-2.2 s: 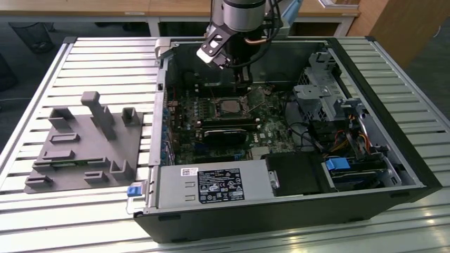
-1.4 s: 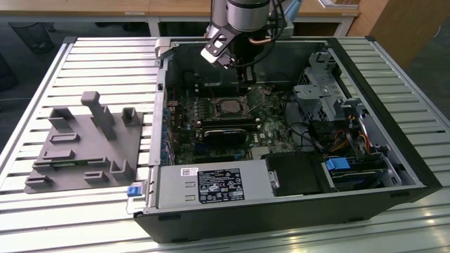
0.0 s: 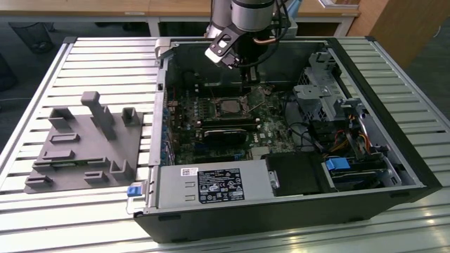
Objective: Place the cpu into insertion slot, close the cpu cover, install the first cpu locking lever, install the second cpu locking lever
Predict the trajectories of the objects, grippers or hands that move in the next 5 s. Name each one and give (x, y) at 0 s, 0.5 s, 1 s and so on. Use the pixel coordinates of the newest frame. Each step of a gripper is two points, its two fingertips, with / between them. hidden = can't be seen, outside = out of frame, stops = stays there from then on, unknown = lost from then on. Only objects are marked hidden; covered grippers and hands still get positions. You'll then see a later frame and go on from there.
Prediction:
gripper: (245, 96)/(245, 96) (247, 96)/(247, 96) (250, 96)/(250, 96) (253, 96)/(253, 96) (254, 95)/(254, 95) (257, 95)/(257, 95) (259, 95)/(259, 95) stops

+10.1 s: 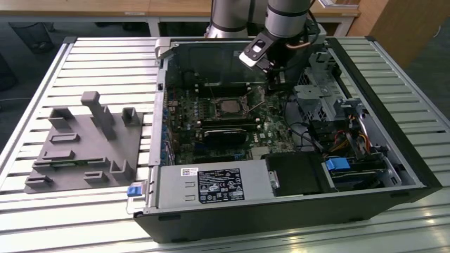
metal CPU socket cover: (254, 99) (252, 98) (252, 98) (251, 98) (251, 97) (250, 97) (249, 97) (248, 97) (247, 96) (245, 96) (243, 96)
gripper: (268, 97)/(268, 97) (265, 97)/(265, 97) (264, 98)/(264, 97) (263, 98)/(263, 97) (263, 98)/(262, 97) (261, 98)/(261, 98) (260, 98)/(259, 98) (258, 98)/(258, 98) (255, 98)/(255, 98) (253, 98)/(253, 98) (250, 98)/(250, 98)

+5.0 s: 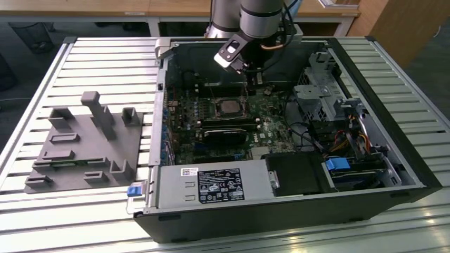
metal CPU socket cover: (243, 96) (231, 106) stops
gripper: (250, 98)/(250, 98) (247, 99)/(247, 98) (244, 99)/(244, 99) (241, 101)/(241, 100) (240, 102)/(240, 102) (240, 103)/(240, 103) (238, 104)/(238, 104) (235, 105)/(235, 104) (233, 105)/(233, 105) (231, 106)/(231, 106) (229, 107)/(229, 107)

